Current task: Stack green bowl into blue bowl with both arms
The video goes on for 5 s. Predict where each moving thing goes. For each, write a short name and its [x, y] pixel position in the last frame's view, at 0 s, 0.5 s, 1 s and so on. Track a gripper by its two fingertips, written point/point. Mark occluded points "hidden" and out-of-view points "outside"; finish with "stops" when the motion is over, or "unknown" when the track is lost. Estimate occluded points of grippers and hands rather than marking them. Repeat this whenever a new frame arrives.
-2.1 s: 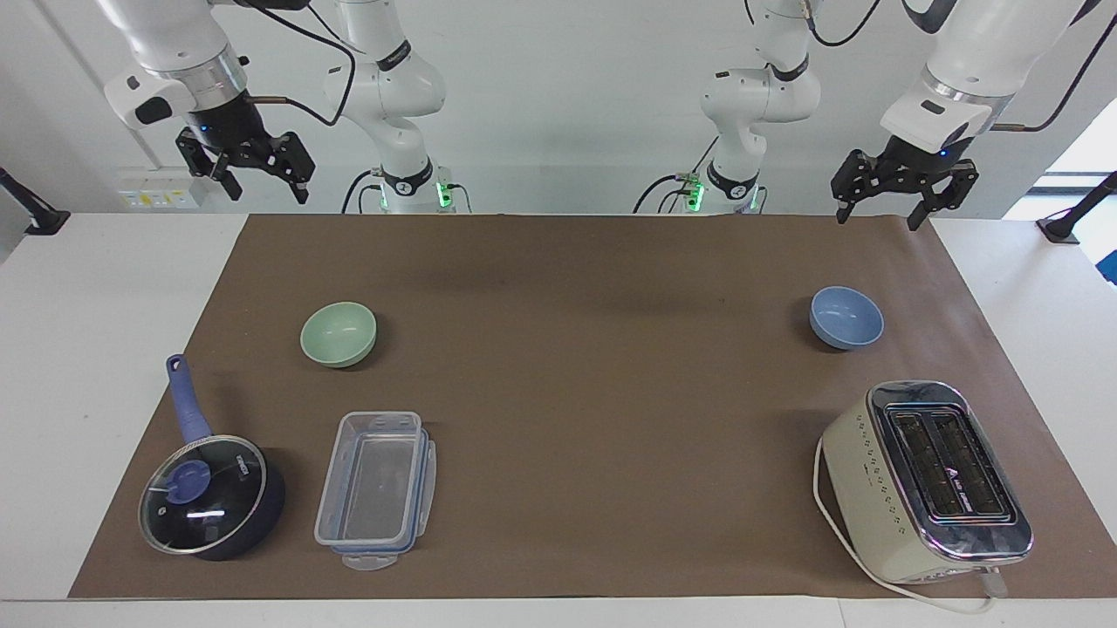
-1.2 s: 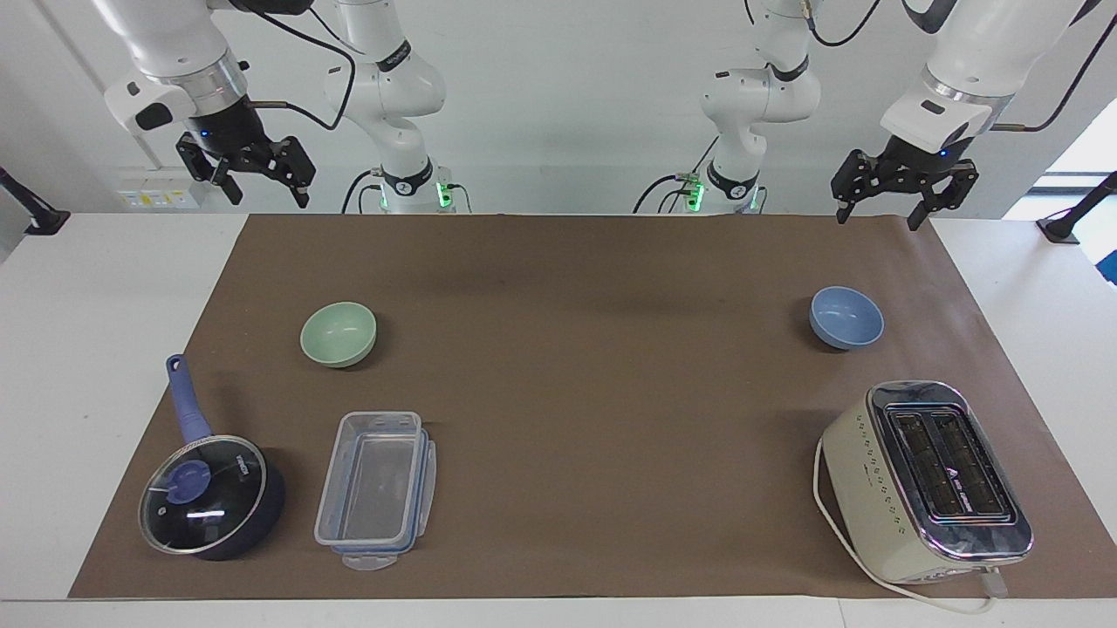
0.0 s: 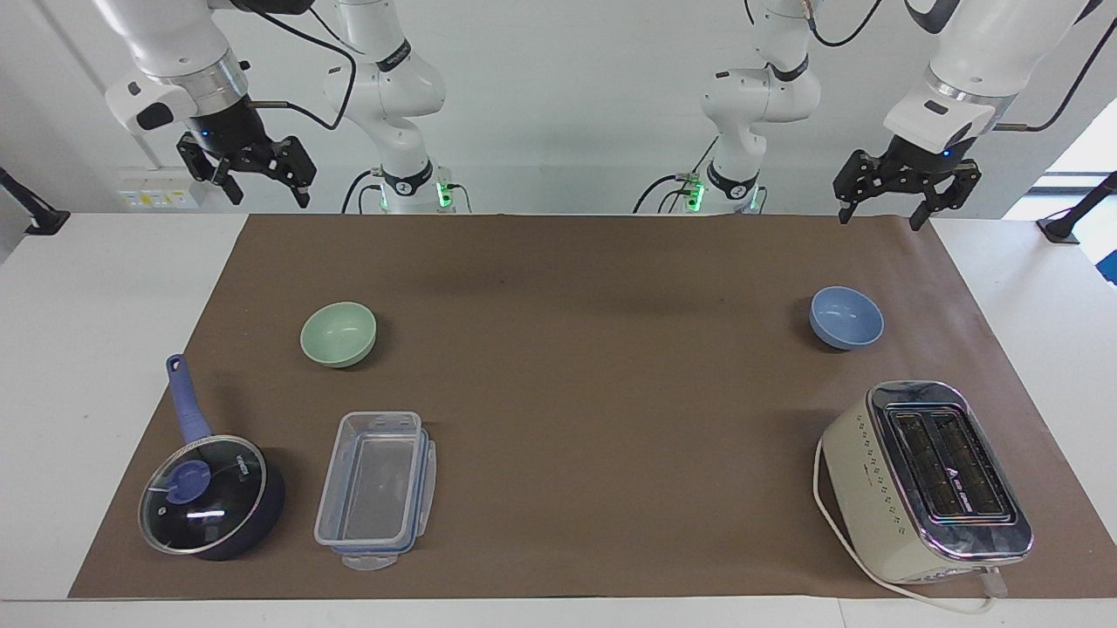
blue bowl: [846, 318] [846, 318] [846, 318] [846, 318] [846, 318] [846, 318] [846, 318] [846, 318] [844, 318] [833, 307] [759, 292]
robot's left gripper: [848, 219]/[914, 225] [849, 220]/[916, 225] [851, 221]/[917, 226] [846, 225]/[911, 230] [867, 238]/[929, 244] [878, 274]/[932, 282] [875, 298]/[923, 308] [857, 319]/[892, 327] [862, 327]/[874, 330] [872, 323]/[873, 323] [800, 306]/[802, 306]

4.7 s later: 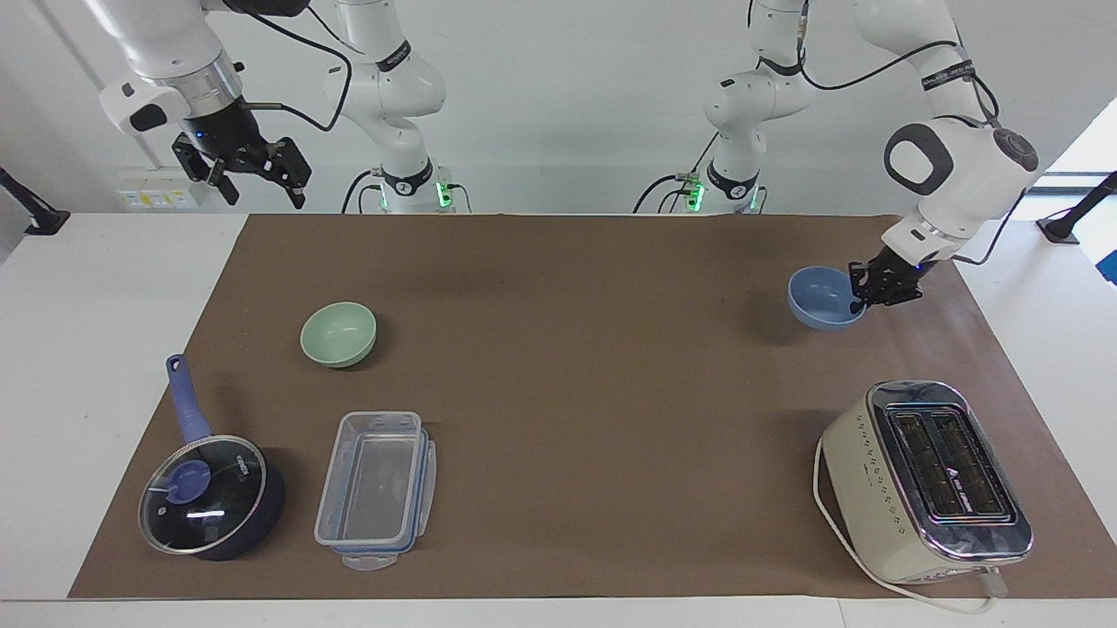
blue bowl: [826, 298] [709, 288] [620, 285] [573, 289] [550, 293] stops
robot's left gripper: [856, 312]/[858, 313] [744, 302]/[746, 302] [647, 296]/[650, 297] [585, 299]/[587, 299] [568, 301]/[584, 303] [597, 301]/[641, 307] [686, 298]/[736, 305] [786, 275]/[845, 282] [873, 215]/[940, 221] stops
robot's right gripper: [236, 199]/[298, 203] [235, 200]/[297, 204] [233, 204]/[295, 207] [235, 209]/[297, 212] [236, 209]/[297, 212] [246, 256]/[304, 260] [269, 321]/[321, 324] [280, 347]/[328, 347] [287, 348]/[327, 347] [306, 350]/[311, 350] [299, 347]/[302, 347]

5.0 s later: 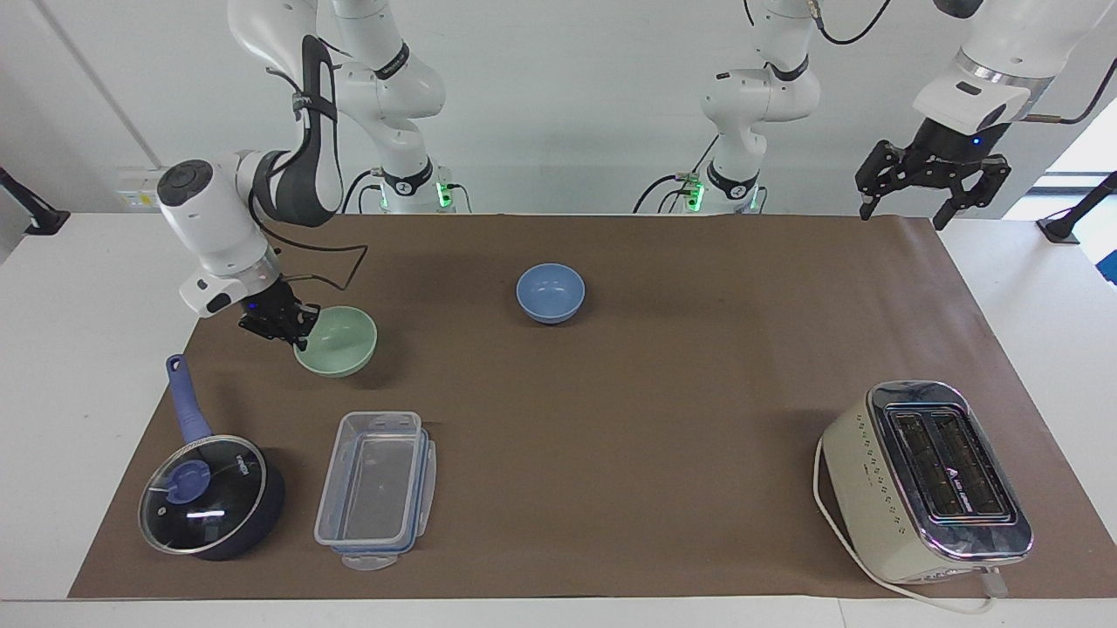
green bowl: [335, 340] [374, 326] [431, 312] [506, 295] [546, 277] [551, 274] [552, 277] [550, 282] stops
robot's right gripper: [299, 347]/[302, 347] [329, 332]/[332, 331] [392, 328]/[395, 327] [475, 303]/[478, 303] [512, 282]/[515, 281] [522, 283]/[525, 283] [519, 285]/[522, 285] [518, 289]/[520, 289] [517, 290]/[520, 290] [516, 290]/[522, 289] [507, 293]/[528, 290]

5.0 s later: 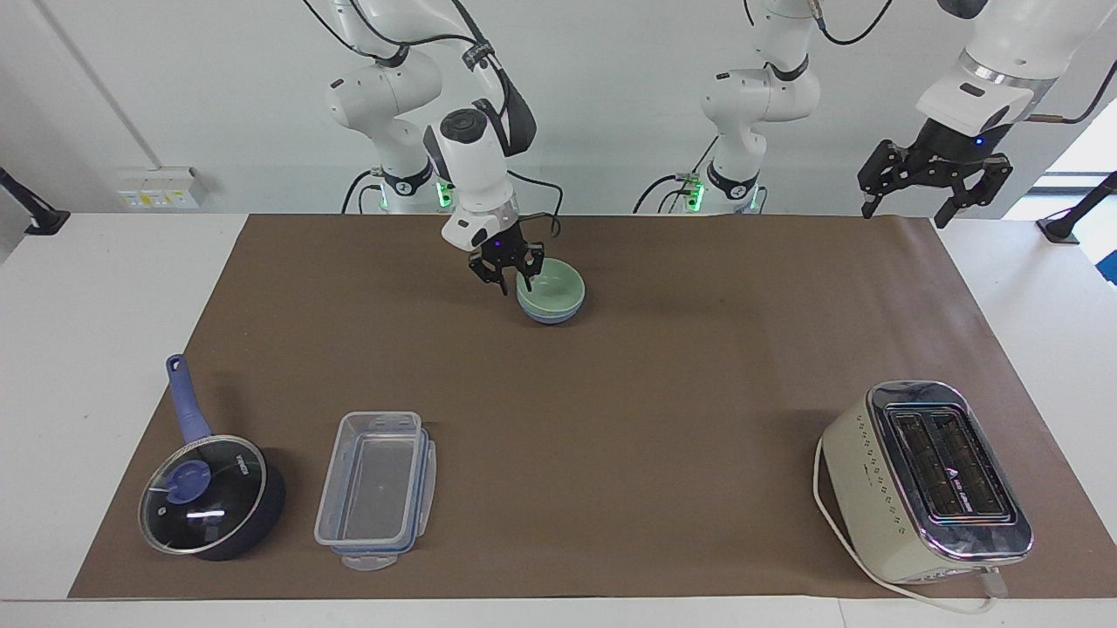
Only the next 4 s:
robot's right gripper: [507, 293]/[528, 290] [469, 296]/[519, 290] [383, 280]/[441, 276] [294, 259]/[355, 259] [222, 211]/[287, 215] [220, 191]/[283, 195] [229, 184]/[292, 187] stops

